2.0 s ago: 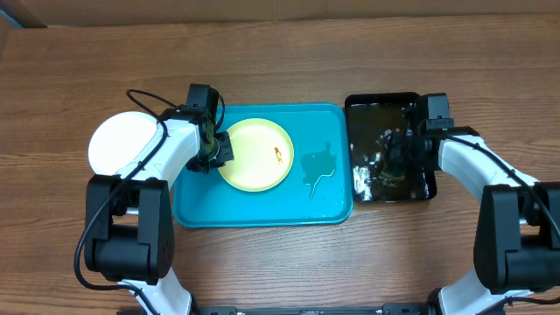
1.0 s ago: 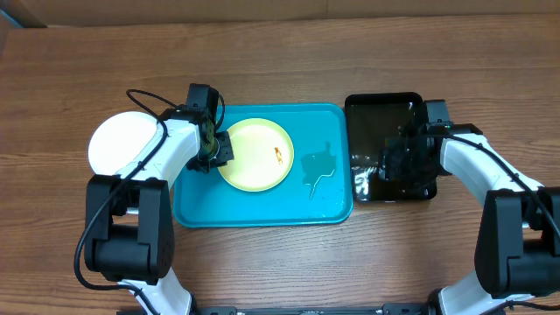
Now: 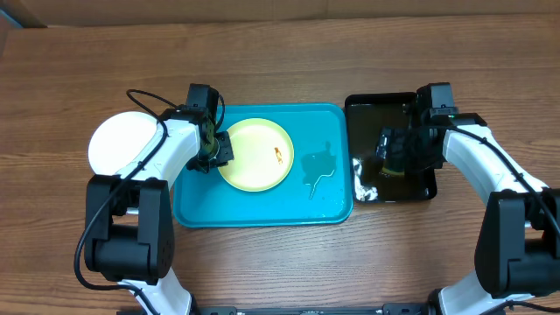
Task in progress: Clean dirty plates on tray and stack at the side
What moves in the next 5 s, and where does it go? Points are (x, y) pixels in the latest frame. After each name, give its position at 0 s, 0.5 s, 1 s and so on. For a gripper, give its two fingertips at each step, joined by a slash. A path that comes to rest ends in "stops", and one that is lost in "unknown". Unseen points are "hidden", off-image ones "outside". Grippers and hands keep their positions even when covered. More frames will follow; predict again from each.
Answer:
yellow plate: (255, 155) (255, 155) (257, 154) (259, 152) (263, 157) (268, 156) (274, 159) stops
green and yellow sponge: (395, 157) (394, 157) (396, 156) (398, 156) (394, 157) (391, 152) (396, 150) (386, 146) (332, 146) (296, 149) (290, 153)
robot's left gripper: (214, 162)/(221, 161) (215, 165)/(222, 163) (215, 162)/(222, 160) (215, 158)/(224, 156) (222, 170)/(234, 167) (232, 163)/(232, 163) (236, 166)/(237, 166) stops
robot's right gripper: (378, 150)/(415, 157) (382, 151)/(408, 156) (383, 155)/(398, 157) (391, 153)/(391, 153) (394, 157)/(394, 157) (394, 150)/(394, 150) (398, 147)/(399, 147) (401, 139)/(401, 139) (325, 135)/(325, 135) (305, 142)/(305, 142) (300, 151)/(300, 151)

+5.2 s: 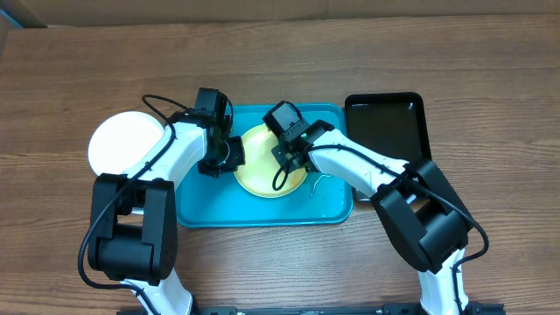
yellow plate: (271, 160) (271, 163) (270, 164) (270, 164) (270, 164) (270, 162) (270, 157) (279, 133) (305, 129) (323, 132) (298, 130)
green and yellow sponge: (288, 155) (305, 138) (345, 133) (389, 145) (391, 151) stops
robot's left gripper: (234, 167)/(236, 166) (232, 167)/(234, 166) (232, 167)/(235, 166) (229, 168)/(238, 166) (227, 168)/(239, 165) (230, 168)/(239, 167) (232, 156)/(232, 156) (244, 123)/(244, 123) (300, 124)/(300, 124) (305, 123)/(305, 123) (278, 125)/(278, 125)
robot's right gripper: (293, 154)/(293, 154) (266, 166)/(266, 166) (364, 126)/(364, 126) (386, 146)/(388, 146) (372, 151)/(400, 154) (416, 115)/(454, 128) (440, 115)/(477, 133) stops

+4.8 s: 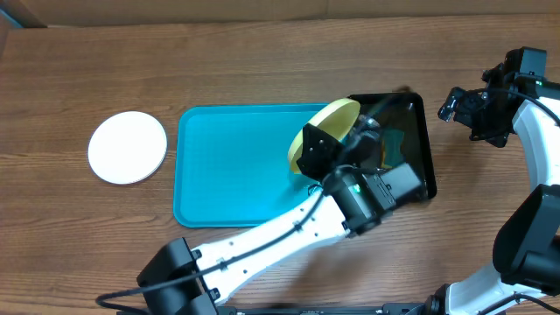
yellow plate: (324, 136) (260, 123) (125, 122) (120, 139) (121, 146) (127, 144) stops
robot's left gripper: (303, 127)/(303, 128) (218, 121)/(218, 121) (94, 149)/(94, 149) (93, 167)/(94, 166) (90, 172)/(93, 167) (108, 167)/(129, 135) (134, 157)/(156, 127) stops
robot's right gripper: (440, 115)/(477, 133) (439, 115)/(477, 133) (439, 115)/(477, 133) (440, 115)/(477, 133) (440, 115)/(477, 133) (440, 115)/(477, 133) (440, 115)/(477, 133) (440, 115)/(477, 133) (440, 115)/(477, 133) (443, 107)/(482, 125) (407, 100)/(460, 98)

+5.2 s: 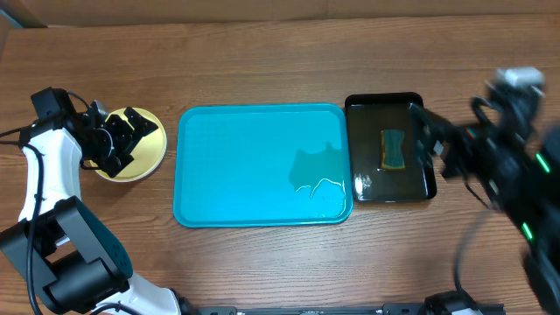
robot's left gripper: (134, 157)/(156, 127) (134, 157)/(156, 127) (134, 157)/(156, 127) (134, 157)/(156, 127) (134, 157)/(156, 127) (134, 157)/(156, 127) (134, 157)/(156, 127) (134, 145)/(162, 118) (117, 126)/(164, 110) (148, 202)/(193, 191) (141, 169)/(193, 178)
robot's right gripper: (421, 115)/(480, 107) (456, 163)/(519, 152) (431, 167)/(486, 157) (413, 173)/(461, 167) (406, 180)/(450, 175) stops

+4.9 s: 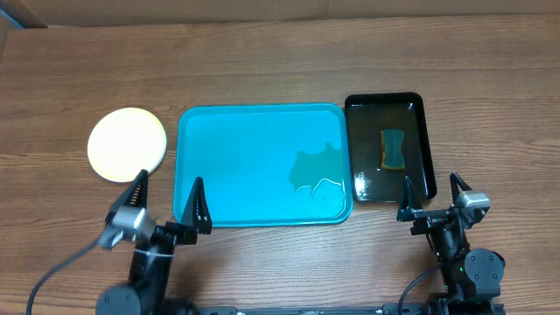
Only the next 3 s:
robot's left gripper: (145, 169)/(196, 177) (151, 171)/(199, 175) (162, 182)/(209, 186) stops

